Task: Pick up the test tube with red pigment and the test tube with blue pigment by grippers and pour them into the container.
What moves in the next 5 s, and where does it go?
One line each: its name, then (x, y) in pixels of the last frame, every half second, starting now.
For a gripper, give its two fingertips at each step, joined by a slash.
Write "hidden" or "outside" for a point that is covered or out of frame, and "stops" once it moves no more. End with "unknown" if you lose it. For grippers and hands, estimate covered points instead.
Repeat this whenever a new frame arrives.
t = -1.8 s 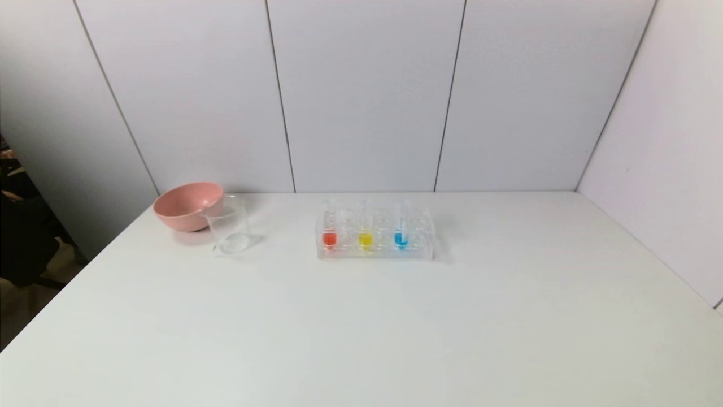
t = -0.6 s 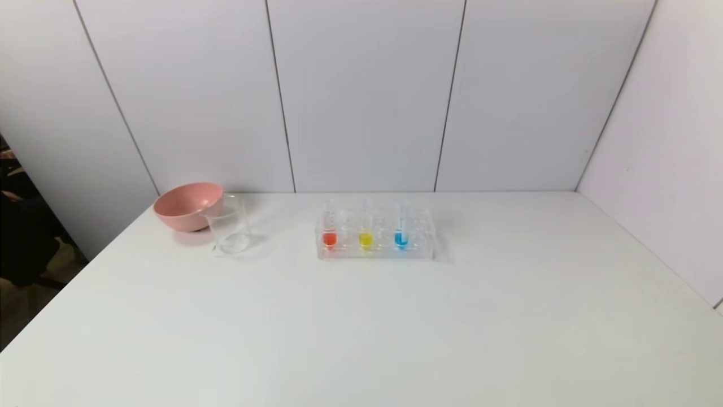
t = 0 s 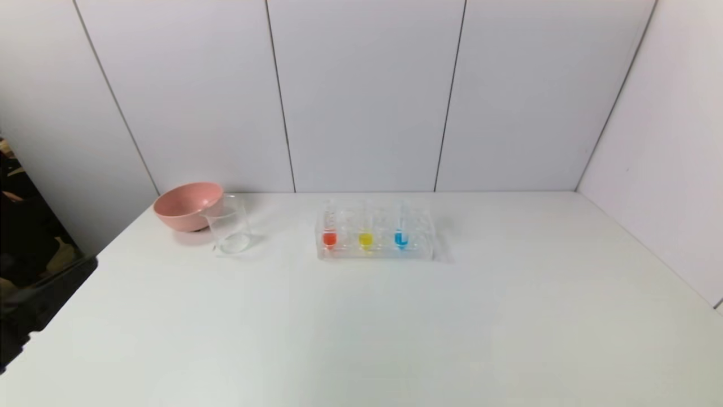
robot's left gripper: (19, 260)/(97, 257) (140, 206)/(196, 203) (217, 214)/(270, 213) (271, 221)/(323, 219) (293, 225)/(345, 224) (296, 212)/(344, 210) (302, 214)/(343, 213) (320, 213)/(331, 213) (320, 204)/(330, 204) (318, 173)/(330, 173) (311, 176)/(323, 177)

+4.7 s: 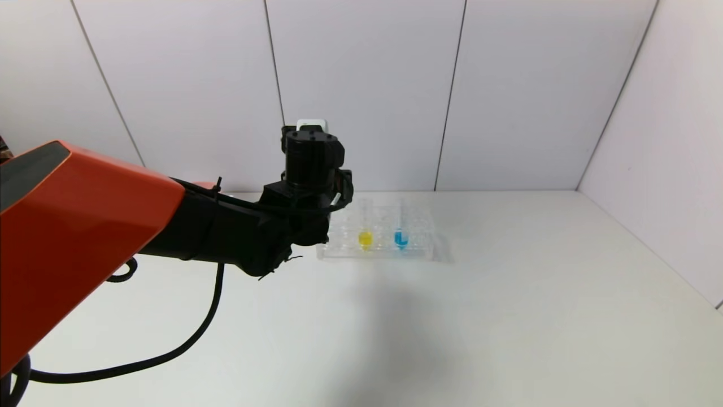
test tube with red pigment: hidden hidden (199, 182) (185, 181) (173, 181) (173, 188) (168, 209) (179, 202) (181, 198) stops
robot's left gripper: (318, 171)/(329, 171) (276, 175)/(287, 176) (179, 168)/(188, 169) (151, 176)/(157, 178) (169, 160)/(174, 163) (173, 174)/(179, 179) (174, 197)/(178, 204) (192, 190)/(196, 198) (190, 188)/(193, 197) stops

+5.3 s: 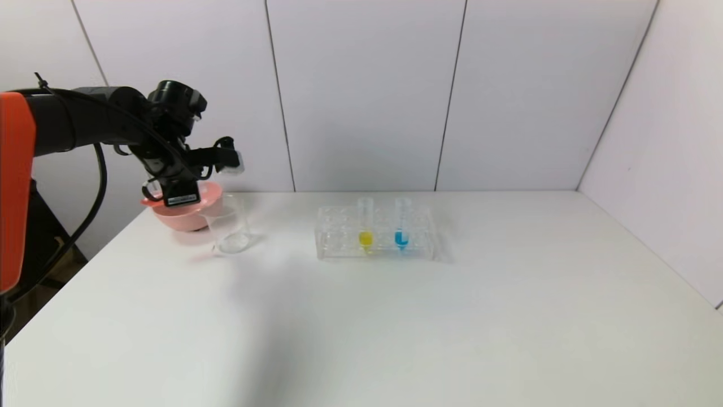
test tube with red pigment: (177, 193) (178, 194) (177, 193) (183, 191) (192, 184) (203, 176) (198, 166) (160, 153) (157, 160) (170, 179) (181, 192)
robot's left gripper: (187, 185)/(189, 194) (187, 185)/(188, 195) (187, 185)/(188, 196) (191, 183)/(191, 193) (199, 185)/(199, 195) (205, 176)/(210, 183) (202, 152)/(210, 154) (150, 137)/(162, 137) (154, 146)/(165, 146) (167, 165)/(178, 164) (158, 169)/(194, 165)

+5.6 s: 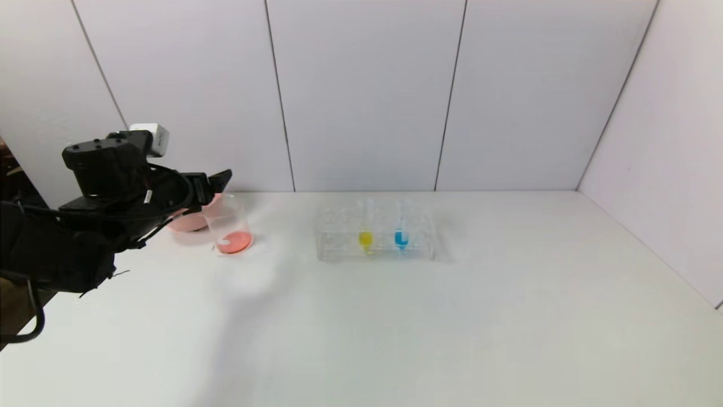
robot's left gripper: (176, 175)/(225, 173) (260, 212)/(315, 224) (340, 230)/(407, 237) (389, 238)/(450, 238) (390, 233)/(446, 234) (387, 219)/(437, 219) (385, 213)/(431, 213) (391, 214)/(426, 214) (402, 215)/(413, 215) (403, 213)/(414, 213) (405, 180)/(417, 179)

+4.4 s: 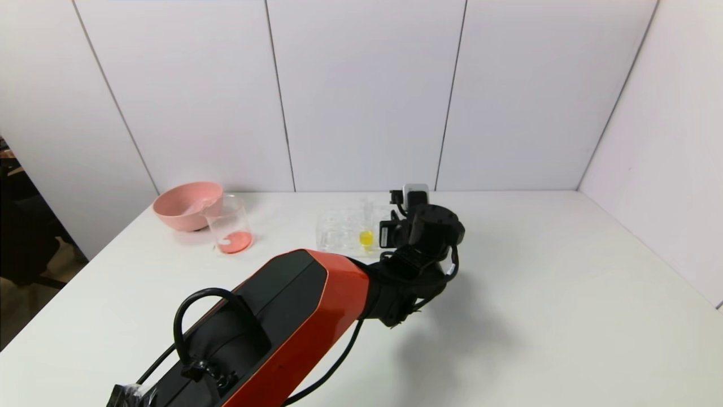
test tube with blue pigment: hidden hidden hidden (358, 222) (273, 217) (154, 211) (114, 214) (137, 186) (178, 170) (184, 199) (179, 203)
robot's left gripper: (403, 214)/(414, 214) (405, 186)/(417, 185) (404, 170)/(417, 170) (393, 200)/(407, 203) (287, 203)/(297, 207) (140, 200)/(143, 206) (121, 203)/(122, 209) (150, 176)/(152, 180) (189, 159)/(193, 160) (198, 193)/(203, 197) (191, 198)/(195, 205)

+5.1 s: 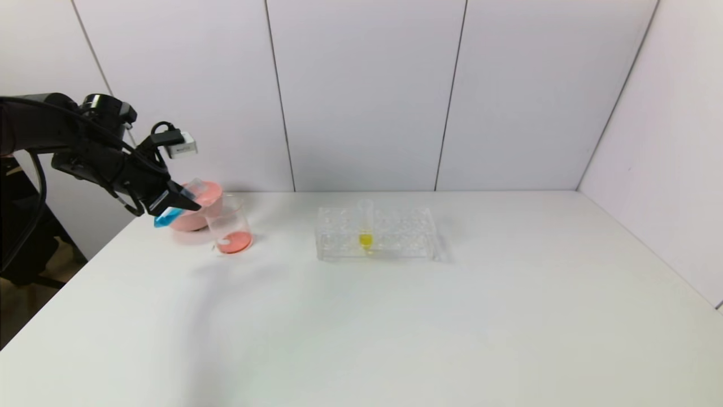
test tube with blue pigment: (179, 203) (180, 201) (181, 198) (182, 196) (184, 200) (182, 201) (179, 203) (176, 203) (180, 202) (177, 192) (183, 174)
robot's left gripper: (191, 198)/(195, 205) (192, 191)/(196, 200) (193, 187)/(197, 196) (193, 188)/(196, 198) (194, 191)/(197, 201) (192, 193)/(195, 203) (190, 197)/(192, 208) (186, 198)/(187, 209) (191, 199)/(192, 210) (184, 187)/(188, 196) (189, 163)/(199, 166)

